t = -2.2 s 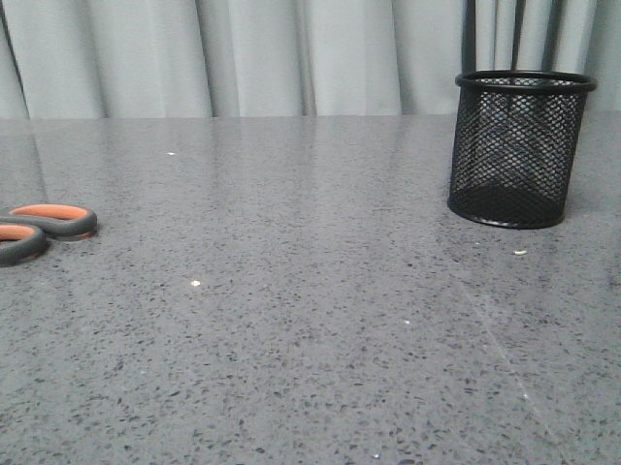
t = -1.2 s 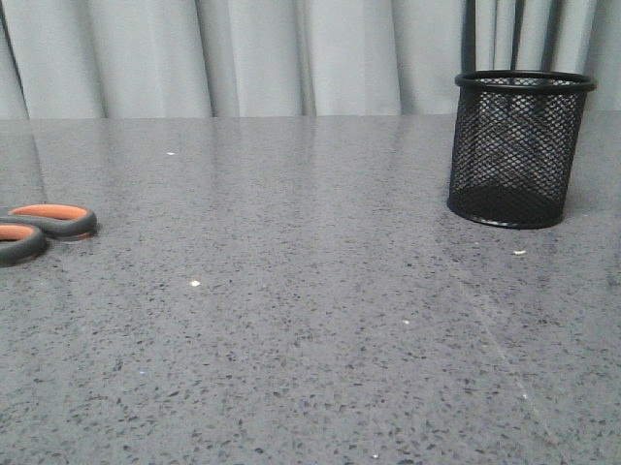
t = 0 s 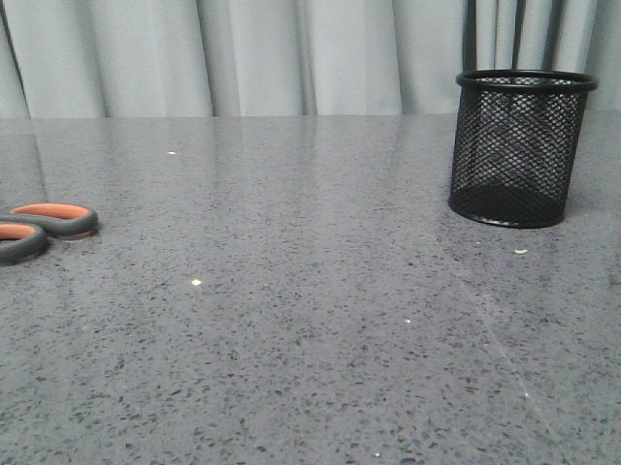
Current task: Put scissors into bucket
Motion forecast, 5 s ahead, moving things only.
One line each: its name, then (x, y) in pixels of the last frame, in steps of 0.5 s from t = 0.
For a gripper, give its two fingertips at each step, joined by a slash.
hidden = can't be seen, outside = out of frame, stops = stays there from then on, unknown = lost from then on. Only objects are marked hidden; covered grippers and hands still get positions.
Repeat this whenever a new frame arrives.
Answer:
grey and orange scissors: (29, 231) (29, 231) (29, 231) (29, 231) (29, 231) (29, 231) (31, 230) (43, 172) (84, 55) (126, 6) hidden
robot's left gripper: outside outside outside outside outside outside outside outside (54, 18)/(44, 35) outside outside

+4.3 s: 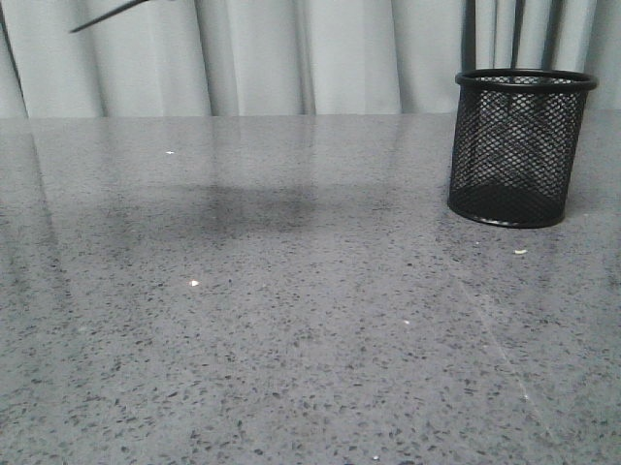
grey and orange scissors: (126, 6) hidden hidden hidden hidden hidden hidden hidden (531, 9) (566, 35) (561, 63)

